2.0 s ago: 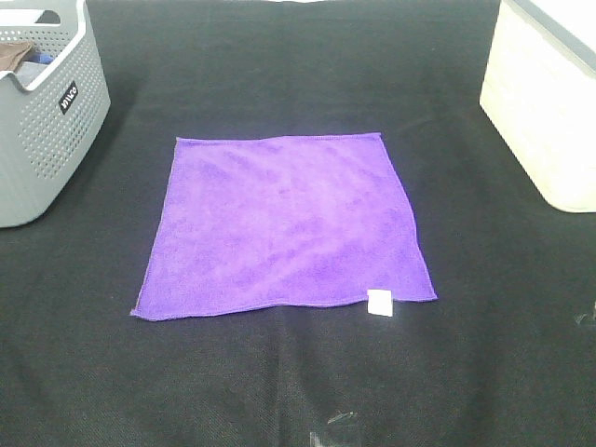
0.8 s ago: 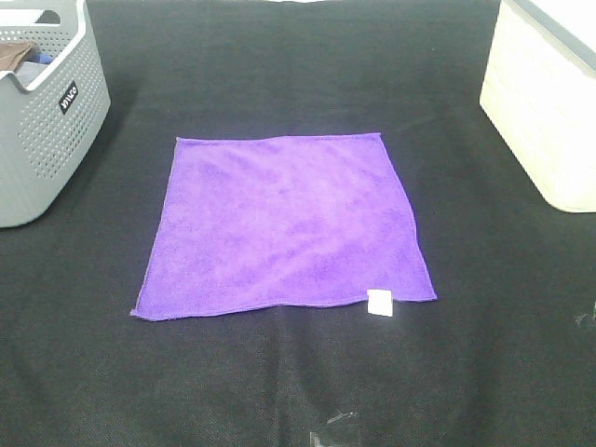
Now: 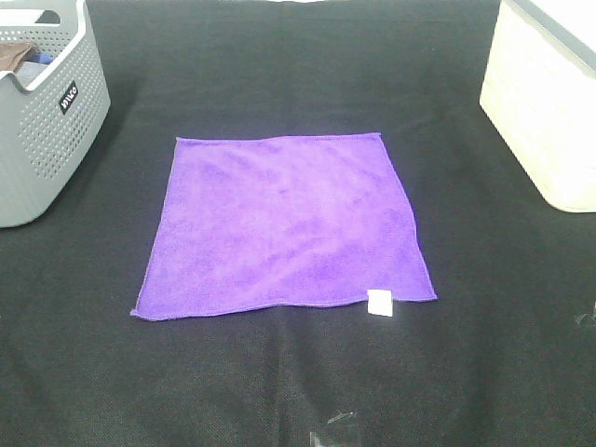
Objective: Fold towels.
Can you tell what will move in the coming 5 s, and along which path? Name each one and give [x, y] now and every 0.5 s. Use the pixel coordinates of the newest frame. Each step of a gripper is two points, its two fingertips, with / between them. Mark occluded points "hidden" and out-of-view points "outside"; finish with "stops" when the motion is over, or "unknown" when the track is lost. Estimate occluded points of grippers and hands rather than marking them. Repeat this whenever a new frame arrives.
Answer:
left gripper: outside outside outside outside outside [89, 273]/[3, 279] [142, 265]/[47, 276] [164, 272]/[79, 286] [169, 284]/[84, 298] [183, 283]/[101, 296] [223, 281]/[139, 297]
right gripper: outside outside outside outside outside [501, 223]/[582, 239] [465, 243]/[536, 258] [414, 246]/[475, 258] [408, 251]/[468, 264] [396, 256]/[455, 266] [354, 278]/[410, 277]

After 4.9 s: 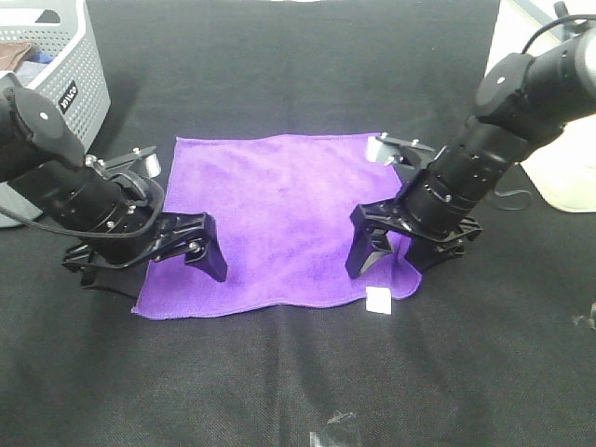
purple towel: [282, 226] [282, 225] [281, 224] [278, 223] [279, 197] [284, 165] [287, 147] [285, 155] [284, 159] stops
left gripper: [223, 280]/[137, 297] [221, 288]/[155, 298] [194, 293]/[184, 292] [187, 283]/[177, 282] [198, 212]/[190, 212] [203, 140]/[196, 140] [202, 115]/[195, 115] [200, 131]/[194, 132] [203, 150]/[195, 151] [210, 156]/[190, 159] [212, 156]/[180, 163]
right gripper: [353, 277]/[412, 277] [361, 284]/[403, 277] [376, 292]/[385, 291] [370, 273]/[379, 271] [361, 213]/[370, 212] [363, 127]/[370, 125] [372, 114]/[379, 113] [368, 143]/[375, 142] [362, 158]/[373, 157] [350, 158]/[381, 158] [354, 142]/[391, 144]

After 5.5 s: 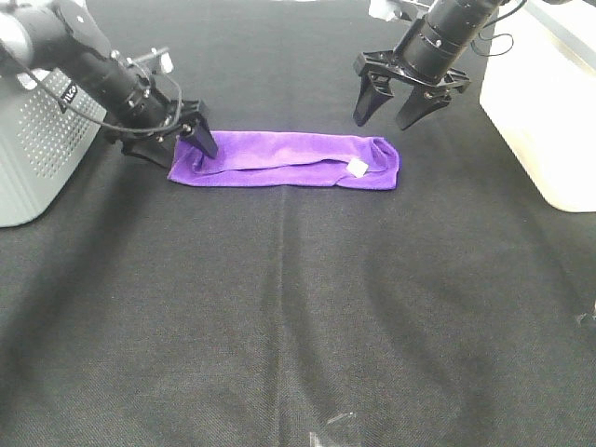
purple towel: [284, 160] [284, 160] [284, 160] [292, 161] [301, 161] [278, 158] [283, 158] [309, 167] [317, 164] stops
left gripper: [215, 156]/[169, 168] [197, 159]/[152, 170] [200, 157]/[158, 171] [232, 158]/[190, 167] [237, 165]/[220, 167] [204, 143]/[197, 144] [237, 127]/[231, 128] [313, 143]/[308, 144] [387, 155]/[355, 155] [331, 90]/[300, 88] outside
right gripper: [359, 125]/[401, 129] [359, 125]/[401, 129] [359, 125]/[401, 129] [359, 125]/[401, 129] [359, 125]/[401, 129] [359, 125]/[401, 129] [370, 107]/[415, 110] [391, 73]/[438, 71] [399, 27]/[448, 27] [403, 13]/[454, 13] outside

